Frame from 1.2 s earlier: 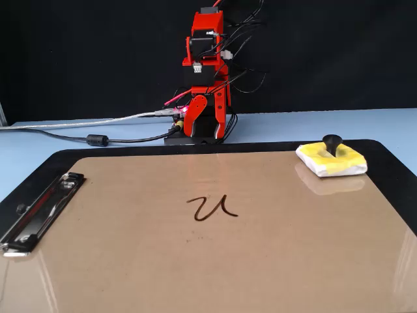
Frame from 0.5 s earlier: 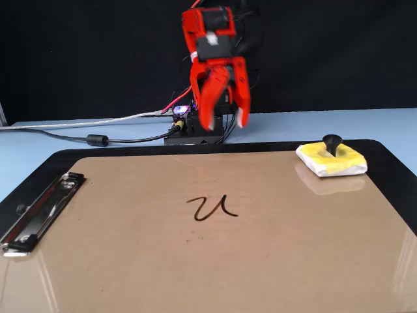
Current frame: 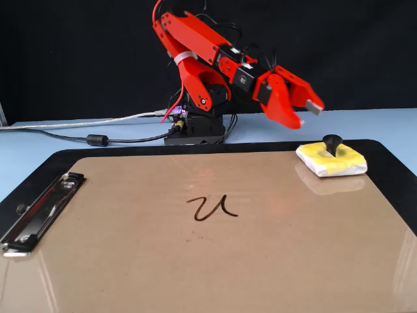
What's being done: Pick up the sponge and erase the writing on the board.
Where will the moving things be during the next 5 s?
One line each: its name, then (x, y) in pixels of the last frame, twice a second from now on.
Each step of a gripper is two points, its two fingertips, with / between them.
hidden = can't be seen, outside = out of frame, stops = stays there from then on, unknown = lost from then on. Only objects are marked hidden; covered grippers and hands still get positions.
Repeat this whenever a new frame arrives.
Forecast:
yellow and white sponge with black knob: (332, 158) (332, 158) (332, 158) (331, 160) (267, 141) (211, 155) (187, 202) (191, 212) (202, 197) (208, 184) (219, 192)
red robot gripper: (300, 126)/(321, 111) (315, 152)/(334, 137) (325, 158)/(343, 143) (329, 158)/(341, 146) (260, 138)/(277, 132) (198, 150)/(220, 149) (171, 195)/(197, 195) (175, 205)/(202, 206) (187, 191)/(212, 191) (195, 178)/(219, 178) (206, 186)/(231, 185)

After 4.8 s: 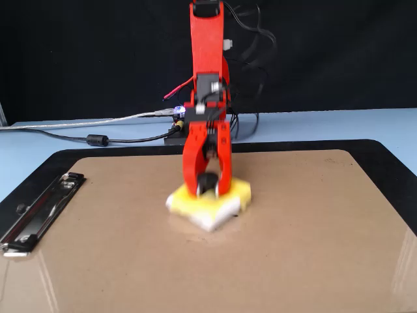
yellow and white sponge with black knob: (208, 201) (229, 180) (224, 173) (203, 188) (183, 202) (214, 195) (279, 173) (344, 151) (342, 159) (341, 164) (341, 164)
red robot gripper: (194, 194)/(221, 194) (217, 176)/(241, 173) (212, 169)/(235, 167) (190, 182)/(212, 181) (167, 195)/(190, 196) (200, 189)/(222, 187) (272, 169)/(289, 162) (343, 150)/(357, 138) (326, 130)/(346, 116) (292, 121)/(317, 109) (230, 129)/(258, 125)

